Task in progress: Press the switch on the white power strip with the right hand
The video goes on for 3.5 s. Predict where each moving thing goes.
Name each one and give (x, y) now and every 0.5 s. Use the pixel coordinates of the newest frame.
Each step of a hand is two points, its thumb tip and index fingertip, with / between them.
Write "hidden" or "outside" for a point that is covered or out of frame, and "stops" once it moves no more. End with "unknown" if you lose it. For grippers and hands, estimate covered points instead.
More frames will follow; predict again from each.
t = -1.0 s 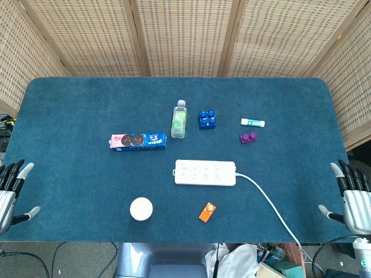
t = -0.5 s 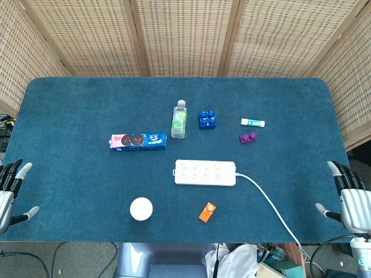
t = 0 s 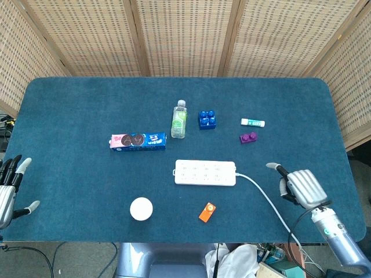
left robot hand: (38, 202)/(30, 159) (42, 200)/(37, 158) (43, 201)/(37, 158) (44, 201)/(38, 159) (43, 201)/(38, 159) (42, 201)/(37, 159) (42, 204)/(36, 161) (41, 206)/(35, 163)
right robot hand: (282, 180)/(267, 165) (237, 180)/(223, 171) (234, 178)/(222, 169) (238, 177)/(227, 170) (237, 178)/(226, 172) (238, 176)/(227, 168) (260, 173)/(251, 155) (297, 203)/(305, 163)

